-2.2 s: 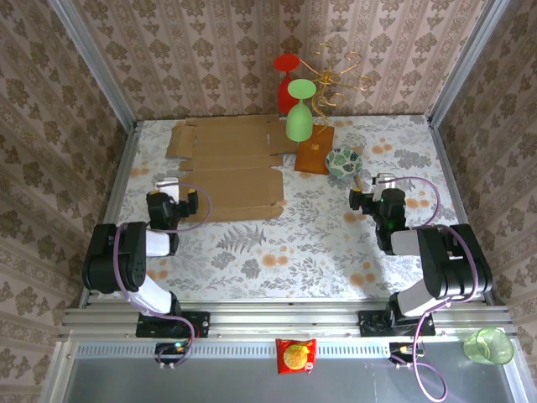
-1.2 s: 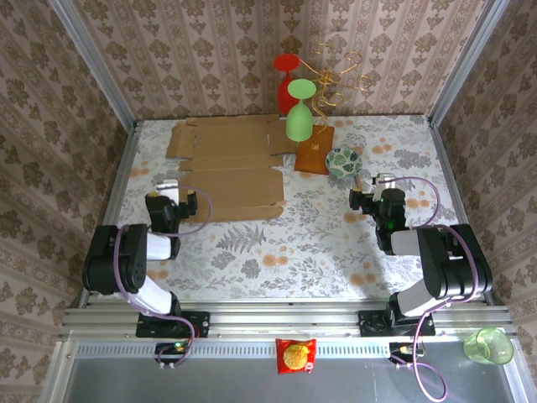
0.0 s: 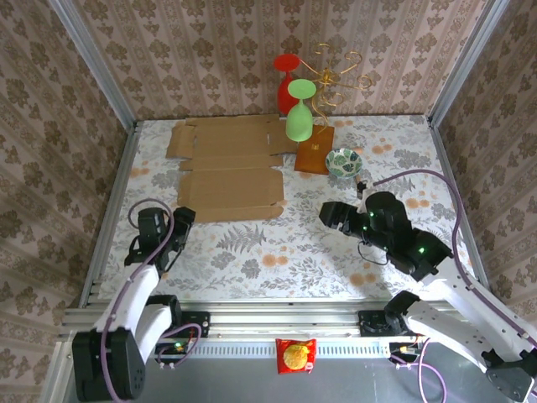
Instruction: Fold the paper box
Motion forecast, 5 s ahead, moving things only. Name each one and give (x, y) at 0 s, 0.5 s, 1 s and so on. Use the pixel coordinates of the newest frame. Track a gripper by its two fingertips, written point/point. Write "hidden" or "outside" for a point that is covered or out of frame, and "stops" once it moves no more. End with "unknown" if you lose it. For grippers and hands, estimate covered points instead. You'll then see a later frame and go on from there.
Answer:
robot's left gripper: (186, 230)/(192, 213) (189, 229)/(193, 212) (189, 225)/(193, 208) (191, 218)/(194, 205) (193, 209)/(193, 208) (187, 202)/(187, 201) (183, 206)/(183, 205) (186, 208)/(186, 208) (186, 207)/(186, 207) (188, 206)/(189, 206) (168, 201)/(173, 189)
robot's right gripper: (322, 208)/(339, 213) (301, 204)/(315, 208) (257, 192)/(267, 195) (258, 199)/(266, 202) (258, 200)/(265, 203) (262, 195)/(277, 201) (274, 204)/(290, 216) (254, 215)/(262, 232) (245, 211)/(247, 224) (244, 207)/(244, 208) (247, 174)/(247, 175)

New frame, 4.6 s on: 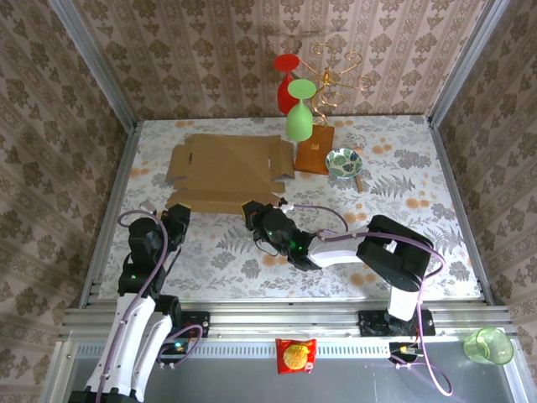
brown cardboard box: (229, 172) (232, 171) (244, 167) (249, 170) (252, 162) (253, 160) (254, 160) (251, 157) (244, 150) (231, 162) (217, 177)
robot's left gripper: (187, 208)/(188, 206) (162, 203)/(169, 190) (152, 195)/(156, 181) (158, 201)/(159, 185) (168, 198)/(175, 190) (176, 198)/(197, 198) (182, 192)/(201, 193) (191, 189)/(192, 189) (191, 191)/(192, 191) (216, 219)/(217, 218) (219, 218)/(219, 217)
robot's right gripper: (243, 205)/(243, 205) (250, 166)/(250, 167) (269, 155)/(269, 156) (274, 150)/(274, 151) (287, 135)/(287, 135) (290, 134)/(290, 134) (291, 133)/(291, 134) (293, 117)/(295, 136) (300, 106)/(309, 127) (280, 92)/(293, 113) (268, 128)/(284, 144)

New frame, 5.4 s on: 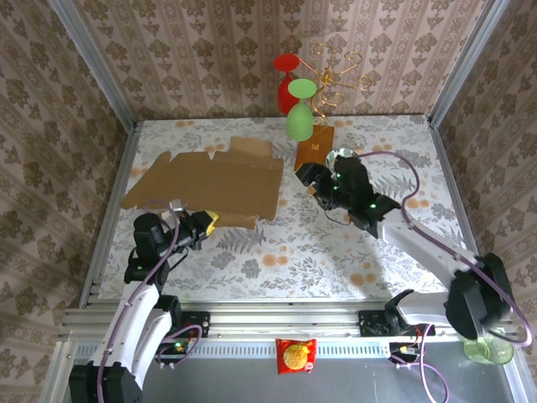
brown cardboard box: (211, 186) (211, 186) (211, 187) (223, 199) (231, 196) (249, 184) (254, 198) (255, 209) stops
robot's left gripper: (217, 216)/(217, 215) (218, 218)/(218, 217) (219, 218)/(219, 218) (203, 205)/(205, 198) (199, 210)/(202, 202) (197, 202)/(201, 194) (193, 187)/(195, 178) (191, 178)/(190, 167) (207, 170)/(207, 157) (220, 158)/(220, 155) (219, 162)/(219, 162)
robot's right gripper: (298, 172)/(309, 187) (279, 185)/(285, 198) (272, 195)/(273, 198) (275, 180)/(276, 181) (274, 169)/(275, 170) (286, 157)/(287, 157) (276, 164)/(277, 164) (264, 162)/(264, 162) (259, 164)/(259, 163) (258, 165)/(258, 165) (250, 187)/(263, 169)

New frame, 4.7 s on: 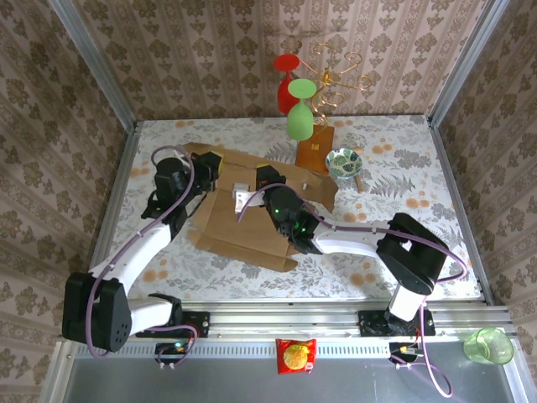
brown cardboard box: (256, 207) (253, 210) (254, 212) (260, 215) (264, 217) (277, 217) (292, 215) (295, 214) (295, 216) (294, 218) (292, 221)
robot's left gripper: (221, 156)/(221, 155) (219, 161)/(219, 161) (219, 166)/(219, 166) (224, 172)/(224, 172) (228, 173)/(228, 173) (229, 185)/(229, 175) (212, 178)/(217, 168) (233, 181)/(241, 172) (244, 178)/(248, 174) (221, 174)/(227, 167) (197, 206)/(202, 197)
robot's right gripper: (259, 166)/(259, 165) (272, 179)/(297, 170) (269, 185)/(277, 198) (268, 178)/(267, 191) (270, 168)/(269, 177) (280, 170)/(280, 171) (296, 165)/(296, 166) (297, 167)/(297, 168) (298, 169)/(298, 170) (299, 172)/(299, 172) (299, 176)/(299, 176)

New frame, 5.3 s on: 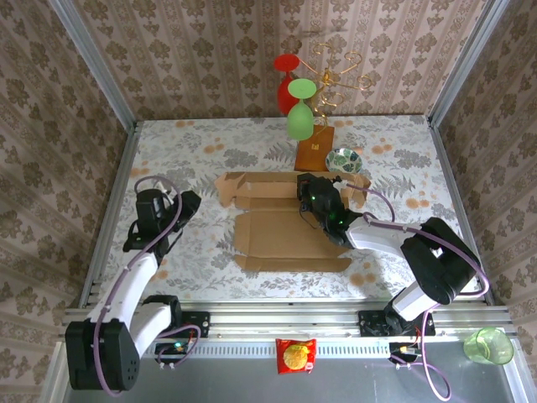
brown cardboard box: (291, 222) (294, 222) (299, 221) (303, 222) (306, 222) (308, 222) (309, 222) (310, 221) (315, 221) stops
robot's left gripper: (195, 200)/(198, 196) (209, 193)/(215, 191) (226, 193)/(233, 194) (231, 194)/(239, 197) (240, 195)/(246, 199) (250, 198)/(255, 202) (253, 199)/(258, 204) (237, 190)/(242, 197) (248, 195)/(252, 202) (255, 196)/(259, 205) (258, 197)/(261, 207)
robot's right gripper: (300, 176)/(300, 176) (302, 174)/(302, 174) (302, 172)/(302, 173) (303, 170)/(303, 171) (305, 170)/(305, 170) (306, 169)/(306, 169) stops

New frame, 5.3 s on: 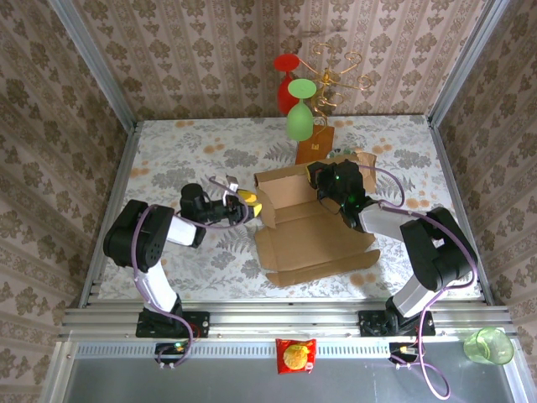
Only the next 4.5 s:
brown cardboard box: (316, 220) (316, 220) (316, 220) (315, 219) (313, 219) (310, 219) (308, 218) (290, 220) (269, 223) (265, 228)
robot's left gripper: (257, 197)/(261, 206) (261, 196)/(270, 205) (261, 198)/(273, 206) (260, 197)/(266, 200) (258, 193)/(267, 196) (257, 190)/(258, 190) (255, 189)/(256, 189) (237, 191)/(238, 191) (215, 196)/(216, 197) (211, 203)/(212, 204)
robot's right gripper: (307, 166)/(307, 167) (307, 166)/(307, 166) (307, 166)/(307, 166) (308, 166)/(308, 167) (308, 165)/(308, 166) (307, 166)/(307, 167) (306, 168)/(306, 169) (294, 173)/(293, 181) (316, 166)/(317, 179) (320, 157)/(329, 169)

